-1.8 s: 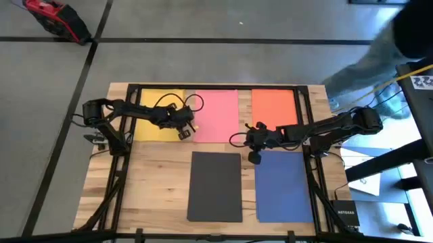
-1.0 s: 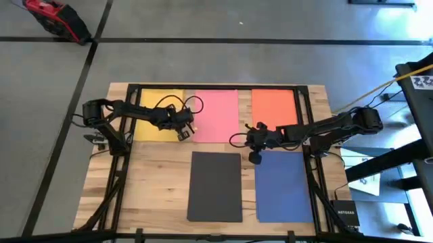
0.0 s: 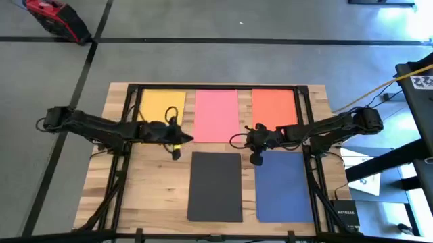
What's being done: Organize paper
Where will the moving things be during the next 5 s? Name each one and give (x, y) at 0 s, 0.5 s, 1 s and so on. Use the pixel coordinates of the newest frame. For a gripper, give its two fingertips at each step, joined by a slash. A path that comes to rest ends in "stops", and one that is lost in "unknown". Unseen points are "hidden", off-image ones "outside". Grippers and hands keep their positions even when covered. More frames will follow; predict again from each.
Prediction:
left gripper: (194, 139)/(194, 138) (184, 141)/(184, 140) (175, 143)/(175, 142) (166, 145)/(166, 144) (166, 144)/(166, 142) (166, 143)/(166, 141) (166, 139)/(166, 137) (166, 135)/(166, 133) (166, 134)/(166, 133) (166, 134)/(166, 133) (165, 126)/(165, 124)
right gripper: (244, 144)/(244, 146) (252, 143)/(252, 144) (260, 142)/(260, 143) (267, 140)/(267, 142) (267, 140)/(267, 141) (267, 140)/(267, 141) (267, 138)/(267, 139) stops

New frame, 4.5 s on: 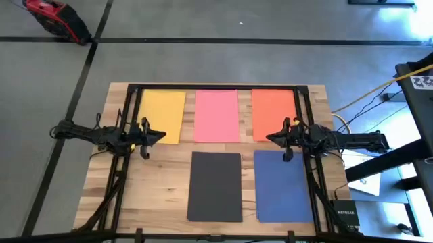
left gripper: (166, 134)/(166, 133) (165, 126)/(165, 124) (164, 119)/(163, 117) stops
right gripper: (266, 136)/(266, 138) (267, 135)/(267, 136) (268, 129)/(267, 131) stops

